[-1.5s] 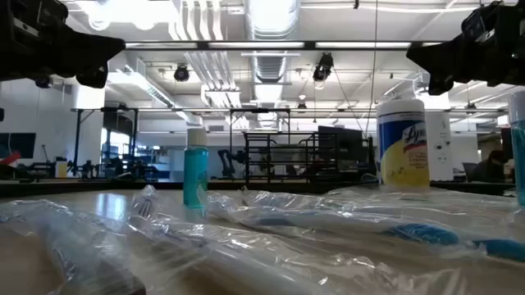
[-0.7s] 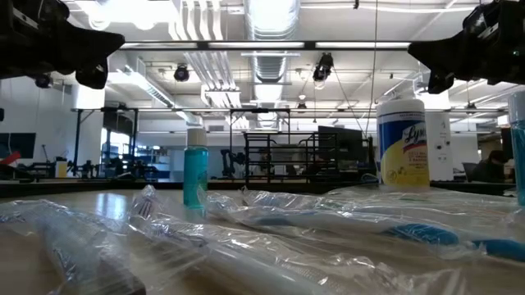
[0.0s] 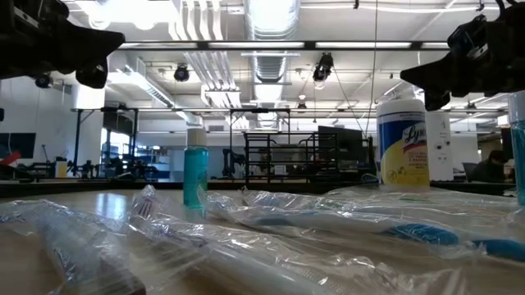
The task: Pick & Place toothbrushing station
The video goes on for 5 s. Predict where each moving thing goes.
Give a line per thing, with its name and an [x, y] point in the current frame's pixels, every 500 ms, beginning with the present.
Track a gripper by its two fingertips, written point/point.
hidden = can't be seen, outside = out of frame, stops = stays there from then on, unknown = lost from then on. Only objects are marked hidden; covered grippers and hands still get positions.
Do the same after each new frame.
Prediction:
robot's left gripper: [121, 42]/[120, 41] [120, 34]/[120, 34] [119, 28]/[119, 27] [120, 32]/[119, 31] [120, 36]/[120, 36] stops
robot's right gripper: [399, 75]/[399, 75] [401, 42]/[401, 42] outside/[399, 2] outside/[414, 4] outside/[450, 9] outside/[473, 34] outside/[478, 43] outside/[490, 48] outside/[499, 99] outside/[504, 121] outside/[520, 126]

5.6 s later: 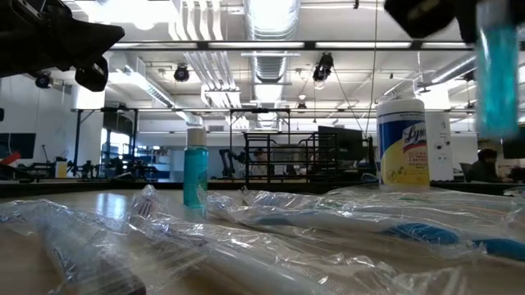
blue mouthwash bottle: [496, 69] [442, 26] [394, 15] [350, 46] [306, 76] [286, 104] [284, 120] [281, 141] [278, 160] stops
robot's left gripper: [120, 37]/[120, 37] [120, 37]/[120, 36] [121, 38]/[120, 38] [121, 45]/[120, 45] [121, 52]/[121, 52] [121, 53]/[121, 53] [121, 55]/[121, 55] stops
robot's right gripper: [506, 8]/[474, 23] outside outside/[407, 1] [350, 24]/[348, 30] [301, 67]/[302, 70] [283, 84]/[285, 87] [283, 105]/[285, 108] [274, 130]/[277, 131] [270, 141]/[273, 142] stops

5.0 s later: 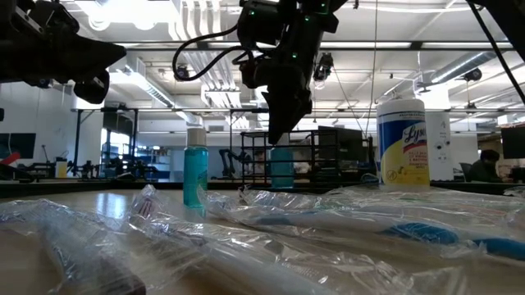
robot's left gripper: [121, 58]/[121, 58] [121, 58]/[121, 58] [130, 80]/[130, 79] [147, 108]/[147, 107] [193, 131]/[193, 131] [231, 159]/[231, 159] [242, 163]/[242, 163] [244, 161]/[244, 161] [243, 161]/[243, 161] [244, 154]/[244, 154] [213, 90]/[213, 90]
robot's right gripper: [272, 143]/[276, 144] [277, 123]/[279, 125] [287, 41]/[287, 46] [322, 44]/[322, 44] [319, 96]/[319, 96] [321, 149]/[321, 149] [336, 162]/[336, 162] [332, 164]/[332, 164] [342, 175]/[342, 175] [341, 172]/[341, 172] [337, 99]/[337, 99]

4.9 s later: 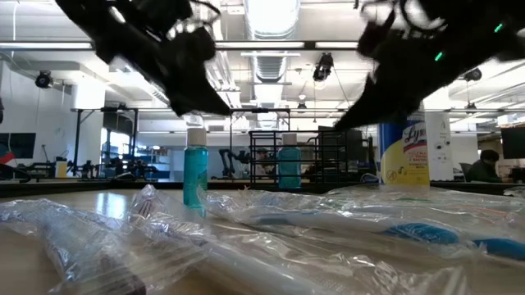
blue mouthwash bottle: [195, 169] [195, 169] [195, 169] [195, 169] [195, 169] [195, 169] [194, 168] [235, 87] [275, 7] [317, 58] [310, 89]
robot's left gripper: [225, 107]/[225, 107] [164, 83]/[163, 83] [147, 104]/[146, 104] [147, 104]/[146, 104] [146, 106]/[146, 106] [146, 107]/[146, 106] [145, 110]/[145, 109] [145, 110]/[145, 109] [146, 107]/[146, 107] stops
robot's right gripper: [335, 123]/[335, 123] [336, 77]/[336, 77] [261, 53]/[256, 60] [204, 70]/[193, 76] [195, 111]/[184, 114] [195, 130]/[185, 132] [192, 133]/[188, 134] [196, 22]/[193, 29] outside [327, 37]/[327, 42] [303, 64]/[303, 67]

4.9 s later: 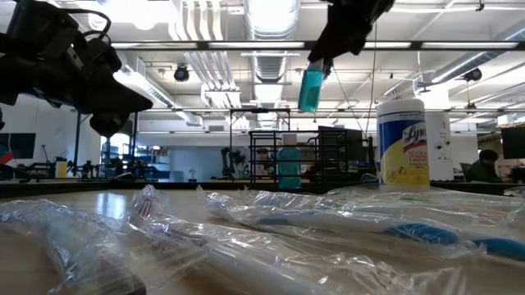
blue mouthwash bottle: [311, 85] [305, 104] [304, 116] [304, 133] [305, 145] [308, 152] [311, 160] stops
robot's right gripper: [308, 62]/[309, 64] [299, 80]/[298, 81] [297, 92]/[297, 93] [297, 111]/[297, 111] [299, 124]/[299, 124] [301, 131]/[302, 131] [304, 139]/[305, 140] [296, 132]/[299, 134] [304, 106]/[307, 109] outside/[335, 0] outside

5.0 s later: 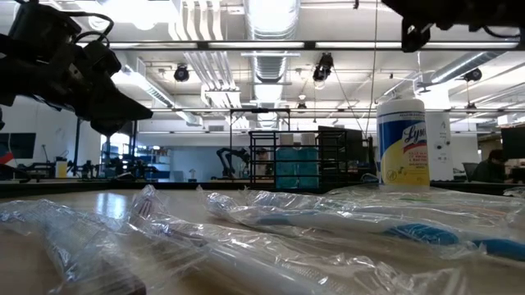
robot's left gripper: [148, 111]/[148, 111] [152, 98]/[152, 98] [152, 97]/[152, 96] [152, 97]/[152, 96] [152, 99]/[151, 98] [150, 106]/[149, 104] stops
robot's right gripper: outside [406, 7]/[406, 7] [411, 14]/[411, 14] [407, 26]/[406, 26] [384, 58]/[384, 58] [364, 69]/[364, 69] [384, 120]/[384, 121] [389, 167]/[391, 171] [402, 189]/[403, 188] [383, 143]/[382, 147] [386, 142]/[386, 143]

